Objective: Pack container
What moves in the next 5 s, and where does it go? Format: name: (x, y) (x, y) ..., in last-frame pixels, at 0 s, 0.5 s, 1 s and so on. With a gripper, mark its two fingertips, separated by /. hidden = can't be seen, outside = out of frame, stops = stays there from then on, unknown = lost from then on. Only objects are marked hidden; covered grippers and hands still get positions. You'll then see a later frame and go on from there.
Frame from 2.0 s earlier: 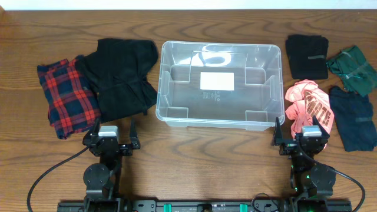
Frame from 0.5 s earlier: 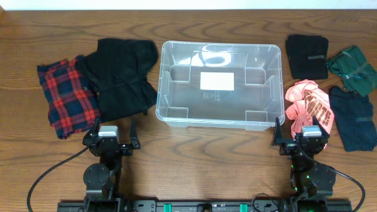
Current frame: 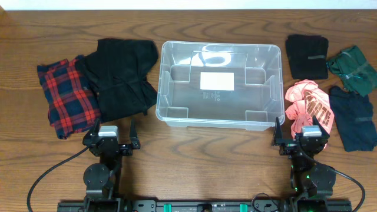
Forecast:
robot's left gripper: (99, 120)/(131, 119) (99, 117)/(131, 116) (90, 111)/(126, 110) (90, 111)/(126, 110) (84, 110)/(123, 110) (71, 72)/(116, 76) (100, 61)/(135, 65) (108, 70)/(139, 71) (94, 72)/(127, 69) stops
robot's right gripper: (277, 118)/(312, 117) (277, 118)/(312, 117) (277, 118)/(312, 117) (278, 118)/(314, 117) (275, 116)/(311, 112) (307, 85)/(353, 84) (323, 54)/(364, 57) (334, 68)/(370, 79) (344, 98)/(369, 119) (324, 118)/(342, 134) (315, 126)/(332, 141)

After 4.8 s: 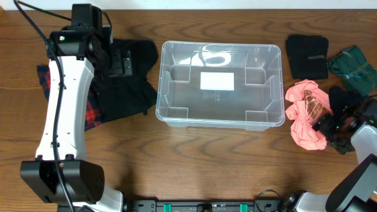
pink printed shirt: (308, 114) (308, 114) (308, 114) (307, 110) (317, 72) (276, 51) (209, 55) (191, 63) (181, 69) (183, 74) (186, 78)
robot's right gripper: (316, 125)/(334, 141) (314, 126)/(325, 137) (311, 124)/(328, 139) (314, 126)/(315, 127) (342, 77)/(343, 77) (277, 45)/(278, 45) (208, 63)/(209, 63) (186, 75)/(187, 75) (191, 82)/(192, 82) (191, 83)/(192, 83) (174, 77)/(198, 82)

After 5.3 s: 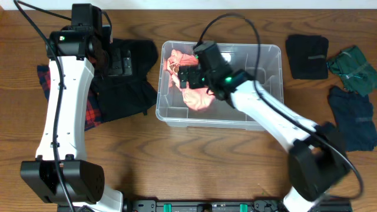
robot's right gripper: (179, 74)/(205, 71) (208, 71)/(208, 71) (213, 84)/(213, 84) (215, 89)/(215, 89) (199, 95)/(199, 95) (197, 92)/(209, 91) (215, 59)/(242, 56) (327, 75)/(358, 93) outside outside (369, 119)/outside

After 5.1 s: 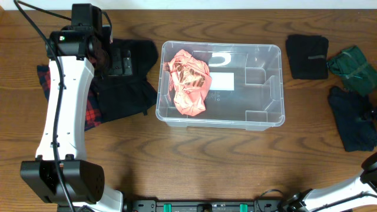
navy folded garment: (353, 120) (350, 118) (339, 109) (338, 108) (338, 108) (336, 106) (332, 103) (293, 53) (229, 60) (218, 76) (218, 80)
robot's right gripper: (367, 119)/outside (356, 115)/(374, 136) (332, 110)/(350, 130) (341, 104)/(362, 123) (342, 105)/(364, 122) (340, 115)/(347, 121) (337, 105)/(340, 108) (288, 57)/(292, 57) (225, 66)/(228, 67) (219, 81)/(221, 82) (212, 83)/(225, 85)

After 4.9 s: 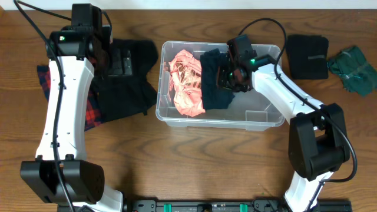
small black folded garment: (307, 57) (307, 57) (307, 57) (307, 57) (307, 57) (307, 57) (307, 57) (307, 59) (304, 66) (302, 68) (302, 68)
robot's right gripper: (215, 83)/(223, 85) (209, 84)/(232, 82) (214, 66)/(219, 65) (205, 82)/(208, 81) (203, 78)/(207, 77) (239, 38)/(242, 38) (320, 36)/(320, 36) (305, 62)/(306, 62) (299, 76)/(299, 76) (303, 61)/(305, 62) (345, 64)/(366, 75)

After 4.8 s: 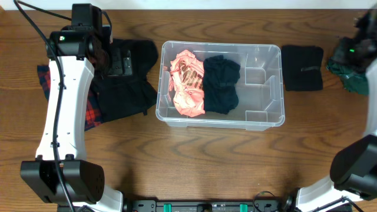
small black folded garment: (302, 68) (302, 68) (302, 68) (303, 68) (303, 67) (326, 34) (296, 48) (266, 63) (248, 73) (247, 76) (245, 79)
robot's right gripper: (340, 54)/(354, 60) (330, 70)/(355, 80) (306, 79)/(326, 87) (304, 79)/(313, 82) (307, 79)/(310, 80) (327, 46)/(331, 47) (267, 55)/(271, 55) (252, 75)/(256, 76) (250, 88)/(253, 88) (249, 87)/(252, 87) (243, 86)/(259, 85)

